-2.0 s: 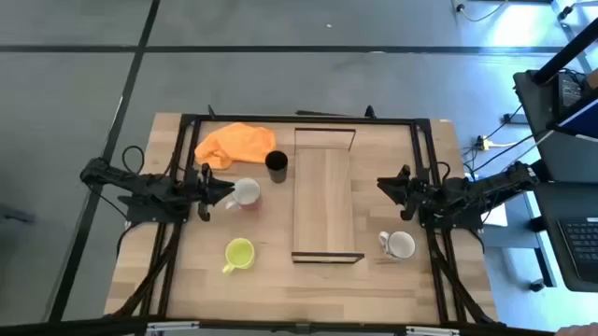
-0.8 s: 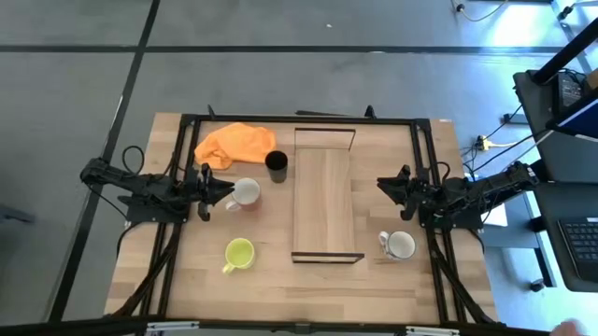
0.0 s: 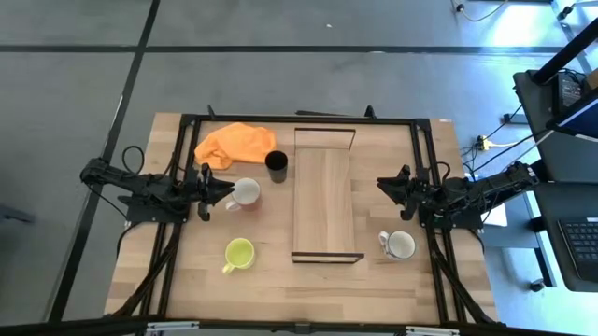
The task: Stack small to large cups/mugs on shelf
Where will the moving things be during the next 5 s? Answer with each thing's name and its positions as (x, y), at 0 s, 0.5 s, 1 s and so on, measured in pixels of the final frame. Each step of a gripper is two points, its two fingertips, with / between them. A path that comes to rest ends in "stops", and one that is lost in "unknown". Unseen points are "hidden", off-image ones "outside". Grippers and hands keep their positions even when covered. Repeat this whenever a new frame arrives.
robot's left gripper: (235, 185)/(236, 189) (235, 185)/(236, 189) (235, 185)/(236, 189) (235, 185)/(236, 189) (235, 184)/(234, 187) (232, 181)/(231, 183) (194, 161)/(191, 165) (152, 131)/(147, 135) (208, 162)/(207, 168) (224, 191)/(223, 196) (214, 205)/(215, 209)

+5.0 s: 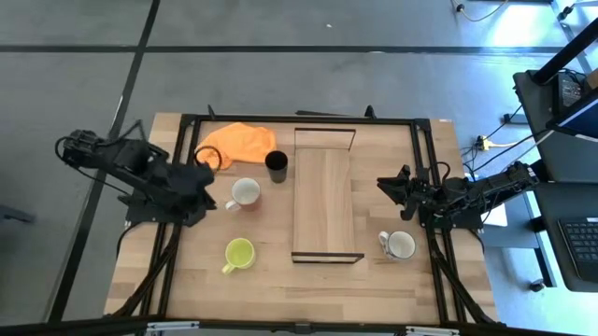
robot's left gripper: (214, 205)/(215, 209) (210, 216)/(213, 222) (211, 220)/(215, 226) (226, 233)/(231, 238) (227, 241)/(232, 246) (231, 239)/(236, 243) (233, 236)/(238, 240) (230, 240)/(235, 244) (230, 236)/(235, 240) (229, 245)/(234, 248) (231, 244)/(235, 247)

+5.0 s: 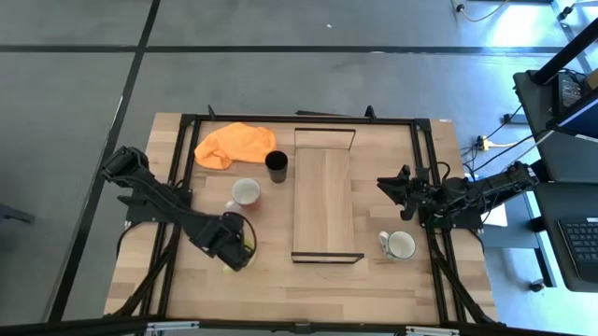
yellow-green mug: (239, 255) (247, 253) (256, 251) (265, 249) (282, 240) (301, 229) (315, 226) (320, 233) (321, 239) (322, 244) (326, 247)
robot's left gripper: (231, 244)/(235, 247) (239, 243)/(240, 243) (244, 241)/(244, 241) (258, 237)/(258, 238) (278, 224)/(278, 224) (294, 214)/(294, 214) (308, 212)/(308, 212) (318, 219)/(318, 219) (319, 230)/(319, 230) (321, 229)/(321, 229) (324, 232)/(324, 232)

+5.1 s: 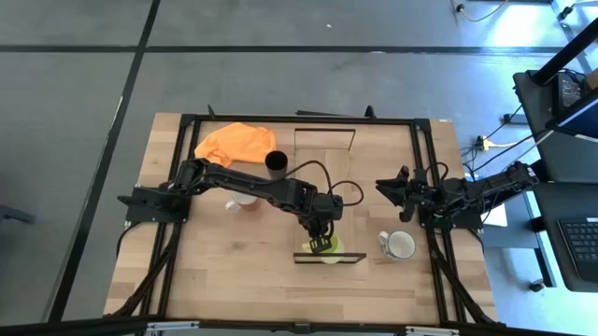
robot's left gripper: (324, 232)/(324, 232) (325, 232)/(325, 233) (326, 229)/(326, 232) (326, 228)/(327, 231) (325, 230)/(327, 233) (322, 201)/(324, 204) (314, 197)/(315, 200) (314, 199)/(316, 203) (329, 196)/(330, 199) (332, 188)/(334, 192) (331, 188)/(333, 191)

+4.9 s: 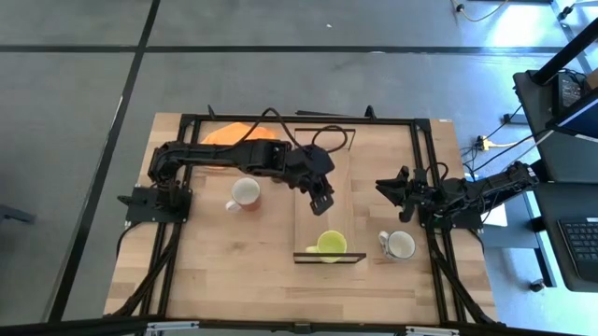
robot's left gripper: (331, 188)/(333, 191) (330, 187)/(332, 191) (330, 180)/(332, 183) (319, 175)/(320, 179) (322, 164)/(322, 167) (322, 167)/(322, 170) (322, 176)/(323, 180) stops
robot's right gripper: (376, 187)/(376, 182) (379, 181)/(379, 176) (395, 164)/(397, 158) (383, 168)/(384, 160) (398, 189)/(400, 183) (416, 216)/(421, 213) (428, 231)/(434, 228) (415, 233)/(420, 231) (409, 230)/(414, 227) (411, 237)/(416, 234) (410, 243)/(416, 241)

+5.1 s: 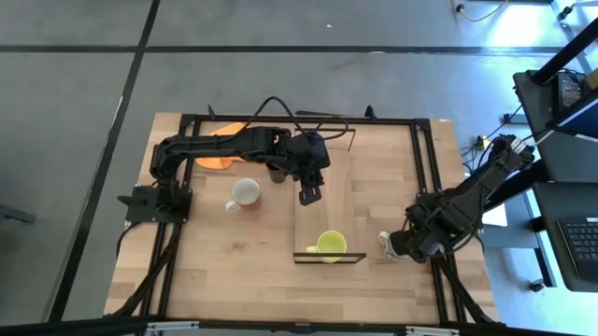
white patterned mug: (398, 245) (398, 245) (398, 247) (398, 247) (397, 247) (396, 242) (393, 234) (381, 218) (362, 200) (341, 200) (334, 205)
robot's left gripper: (322, 180)/(323, 183) (322, 177)/(322, 180) (321, 174)/(321, 178) (320, 174)/(321, 178) (320, 174)/(321, 178) (320, 174)/(321, 177) (315, 173)/(316, 177) (311, 181)/(311, 184) (307, 174)/(308, 178) (291, 178)/(293, 181) (277, 186)/(279, 189)
robot's right gripper: (413, 245)/(419, 243) (410, 252)/(416, 251) (412, 249)/(419, 248) (413, 247)/(419, 247) (409, 250)/(416, 249) (409, 247)/(411, 247) (405, 235)/(406, 234) (396, 212)/(397, 212) (370, 195)/(371, 194) (348, 192)/(349, 191) (344, 202)/(345, 201)

